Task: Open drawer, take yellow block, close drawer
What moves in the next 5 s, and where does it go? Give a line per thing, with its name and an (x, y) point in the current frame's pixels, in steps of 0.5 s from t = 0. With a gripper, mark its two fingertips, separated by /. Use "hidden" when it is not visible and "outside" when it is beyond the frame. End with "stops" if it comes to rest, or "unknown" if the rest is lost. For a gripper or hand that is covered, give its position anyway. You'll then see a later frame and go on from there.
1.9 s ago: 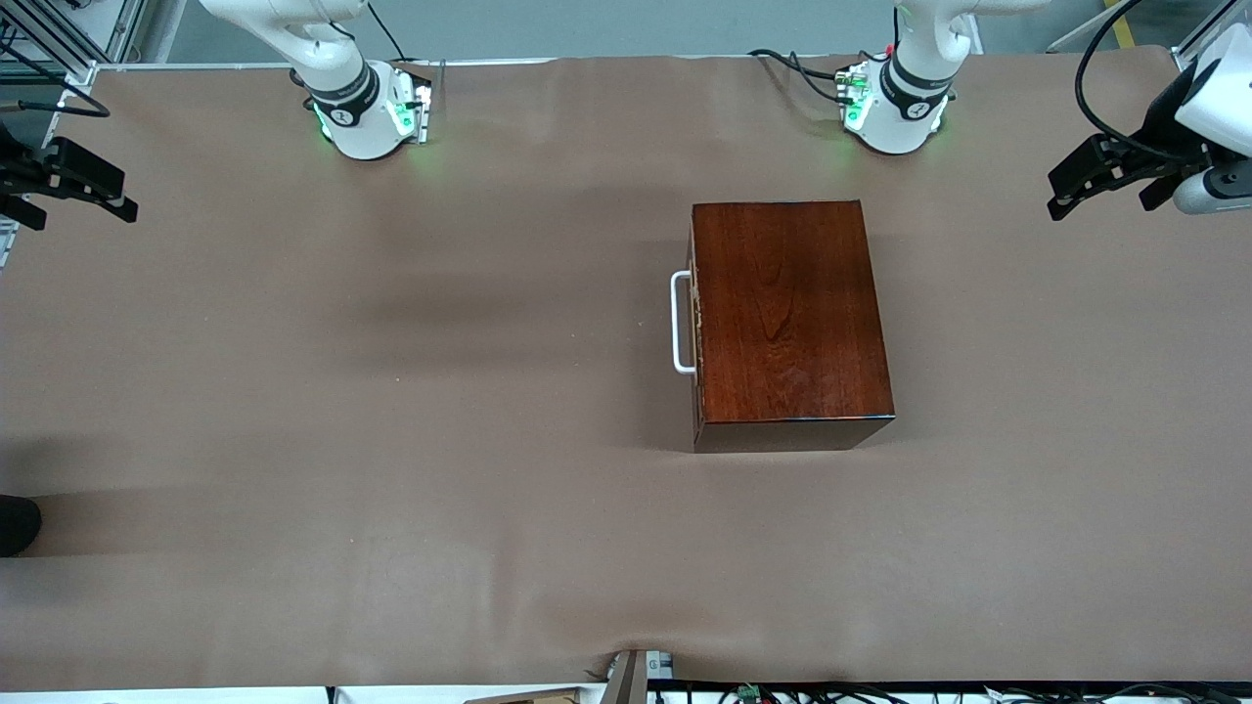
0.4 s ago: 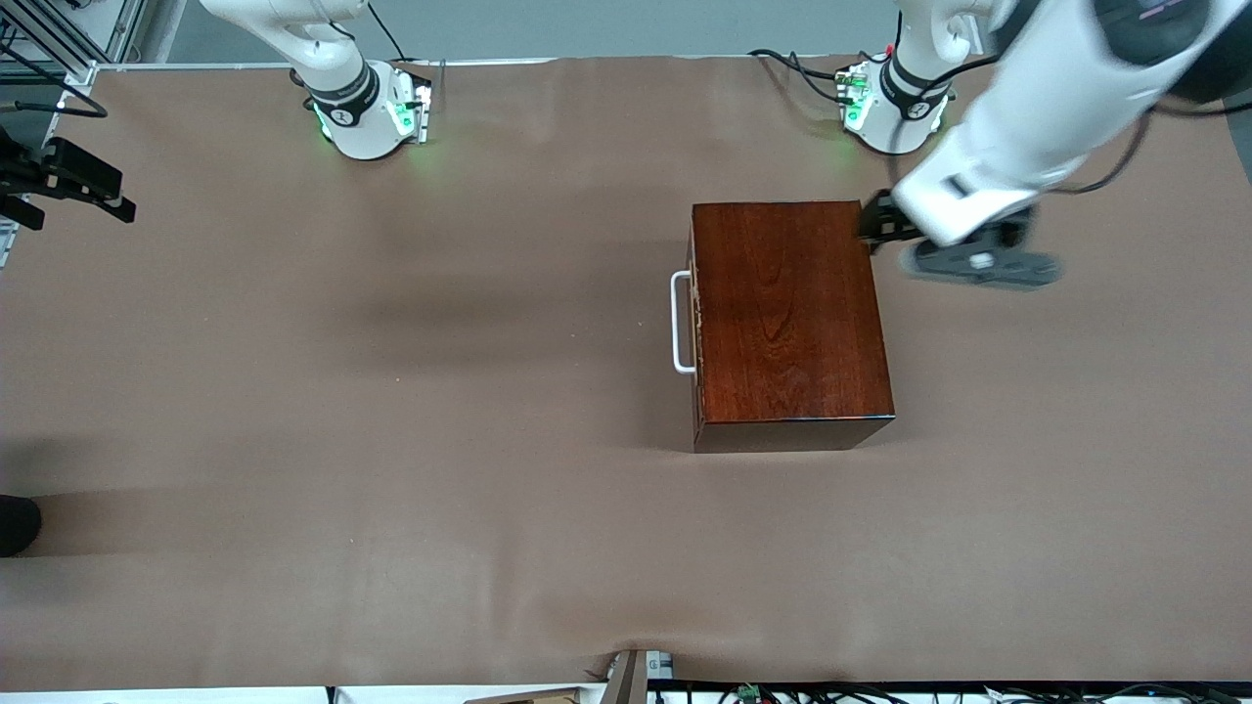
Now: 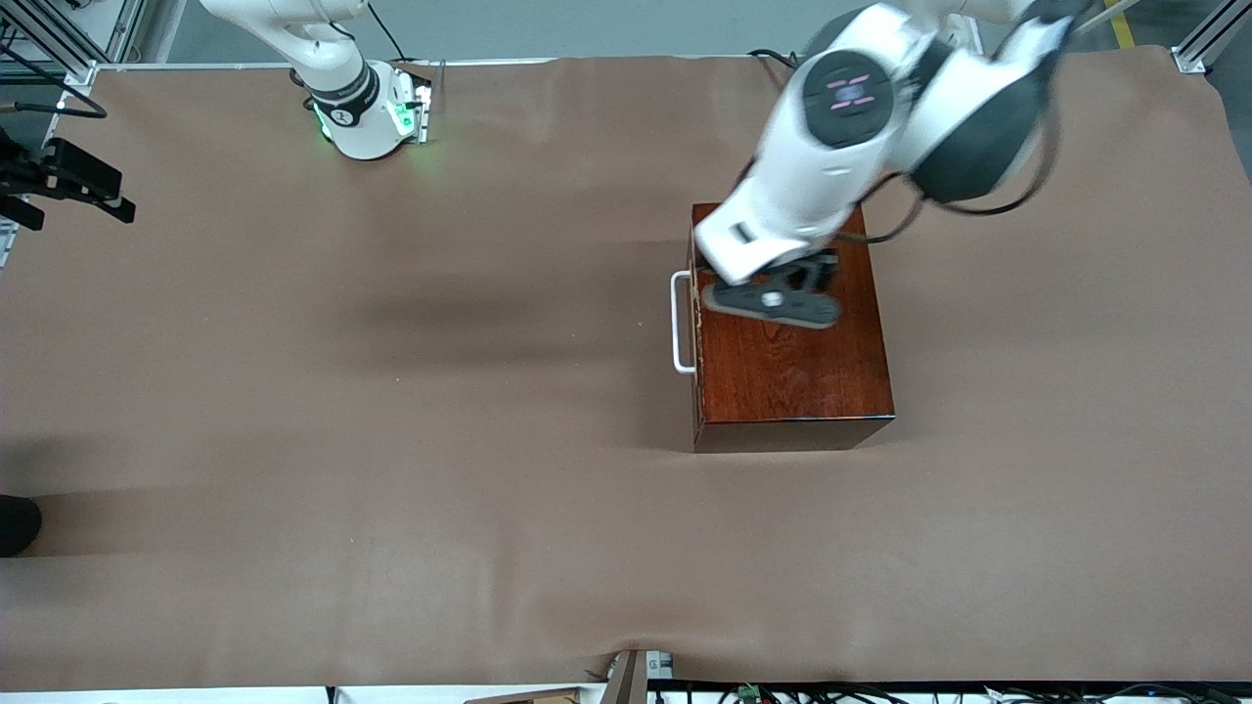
wooden drawer with white handle: (771, 323) (771, 323) (771, 323) (771, 323) (771, 323) (770, 323) (763, 323) (752, 323) (735, 324) (714, 325) (683, 325)
yellow block: hidden hidden hidden hidden hidden hidden hidden (704, 307) (693, 307) (673, 309) (640, 309)
robot's left gripper: (716, 279)/(786, 292) (640, 306)/(704, 313) (613, 320)/(671, 319) (622, 328)/(676, 325) (624, 329)/(677, 324) (622, 333)/(675, 324) (612, 337)/(665, 327) (600, 341)/(654, 328) (585, 342)/(639, 329) (563, 344)/(617, 330) (525, 339)/(580, 329)

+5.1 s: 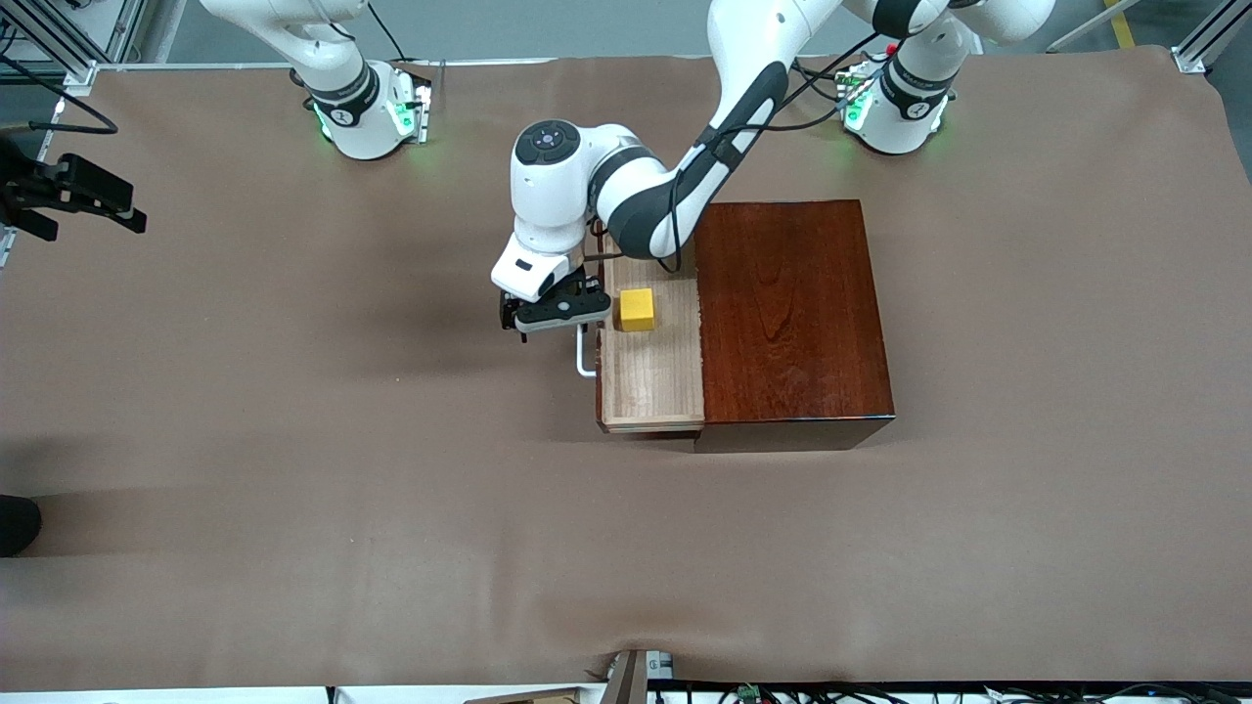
robot's left gripper: (524, 338)/(579, 329) (530, 339)/(586, 328) (575, 323)/(641, 306) (736, 265)/(813, 245) (857, 279)/(933, 244) (1033, 263)/(1120, 232) (1117, 248)/(1205, 224) (1084, 257)/(1169, 240) (1056, 252)/(1140, 245) stops
robot's right gripper: (59, 232)/(141, 225) (69, 241)/(149, 234) (94, 286)/(171, 278) (170, 270)/(237, 281) (233, 259)/(297, 281) (288, 247)/(341, 281) (403, 238)/(446, 288) (511, 245)/(542, 301) (597, 254)/(619, 308) (625, 274)/(642, 324) (622, 291)/(638, 338)

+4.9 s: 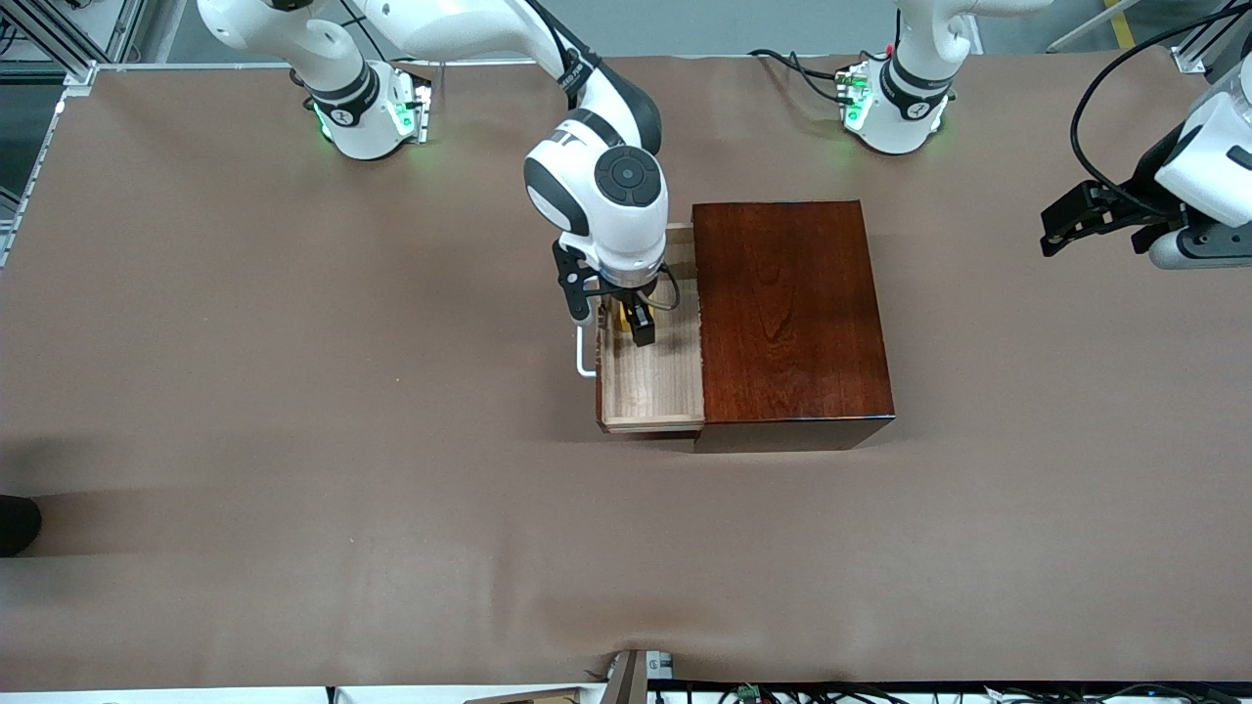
yellow block: (636, 309) (636, 316) (617, 318) (563, 315) (479, 315) (349, 336) (280, 364) (262, 388) (256, 402) (272, 401) (276, 401)
robot's left gripper: (1048, 250)/(1133, 246) (1049, 250)/(1133, 246) (1005, 244)/(1089, 240) (889, 244)/(968, 237) (773, 271)/(844, 257) (666, 305)/(728, 281) (573, 335)/(624, 304) (530, 349)/(570, 316) (532, 355)/(566, 318) (536, 357)/(568, 319) (544, 354)/(573, 315)
robot's right gripper: (622, 289)/(638, 337) (626, 304)/(635, 333) (610, 309)/(617, 341) (568, 310)/(582, 342) (451, 301)/(475, 332) (321, 338)/(356, 359) (231, 369)/(268, 382) (219, 400)/(254, 407) (238, 406)/(269, 411) (252, 406)/(281, 410) (251, 405)/(284, 409)

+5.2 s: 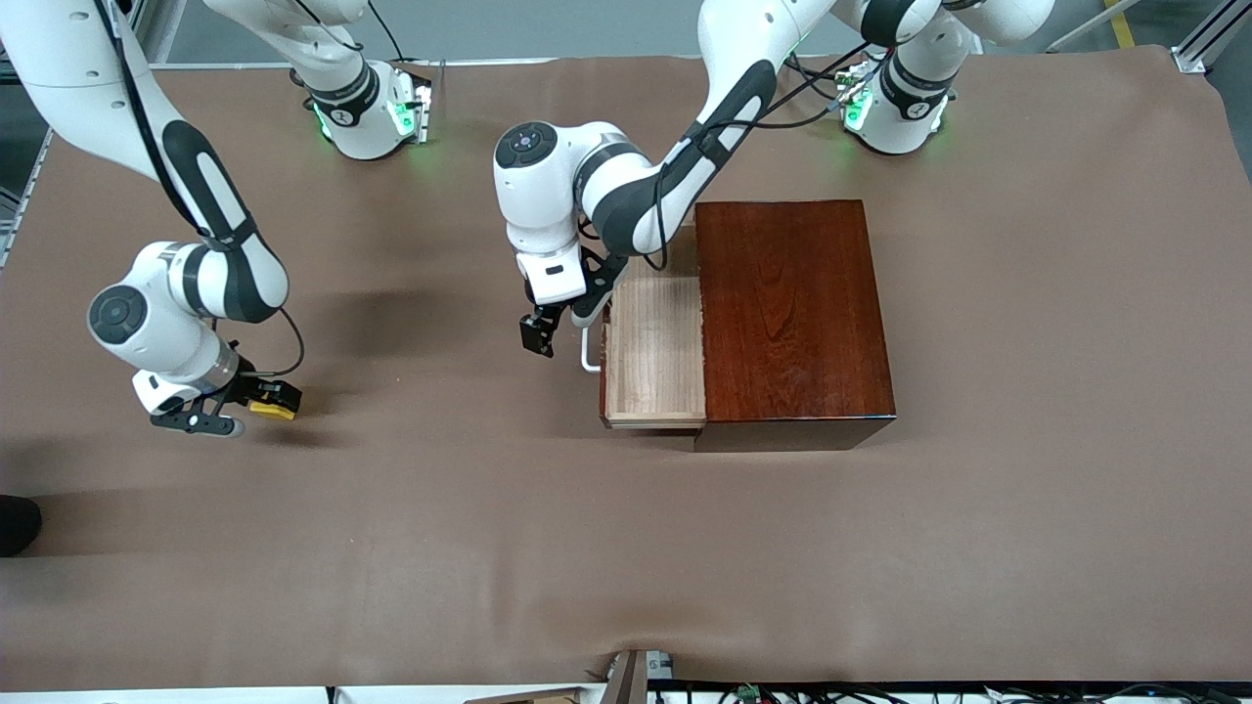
wooden drawer with white handle: (683, 323) (695, 323) (709, 323) (742, 323) (760, 323) (771, 323) stops
robot's left gripper: (547, 354)/(575, 313) (562, 357)/(589, 315) (584, 359)/(608, 315) (620, 363)/(639, 315) (645, 364)/(661, 314) (658, 365)/(672, 315) (653, 365)/(670, 314) (656, 356)/(683, 302) (757, 343)/(800, 286) (917, 319)/(979, 267) (1036, 313)/(1113, 273)
robot's right gripper: (243, 400)/(289, 406) (201, 400)/(256, 407) (165, 398)/(226, 404) (144, 381)/(217, 381) (75, 311)/(160, 308) (47, 241)/(138, 234) (58, 225)/(146, 218) (35, 228)/(125, 223) (48, 229)/(133, 221) (51, 227)/(135, 219) (57, 219)/(140, 211)

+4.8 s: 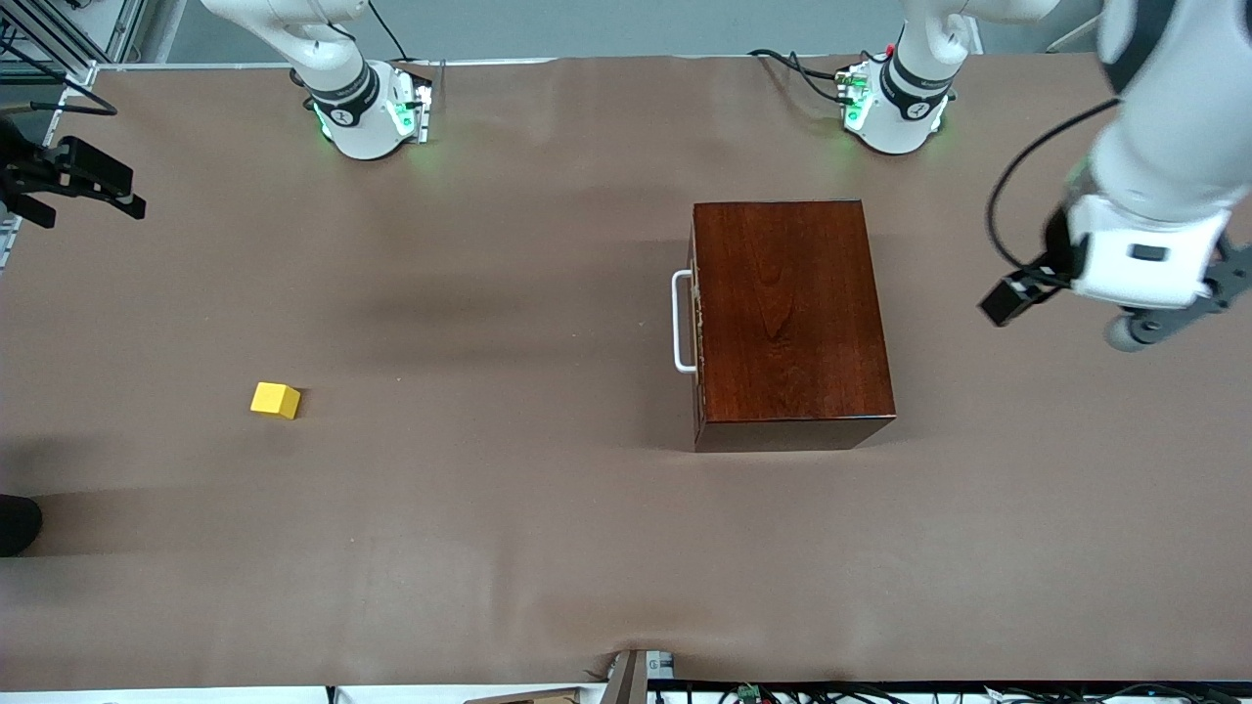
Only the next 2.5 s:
robot's left gripper: (998, 318)/(1071, 273) (1107, 293)/(1191, 262) (1138, 248)/(1226, 231) (1062, 229)/(1152, 223) (1068, 217)/(1159, 212) (1079, 209)/(1172, 203)

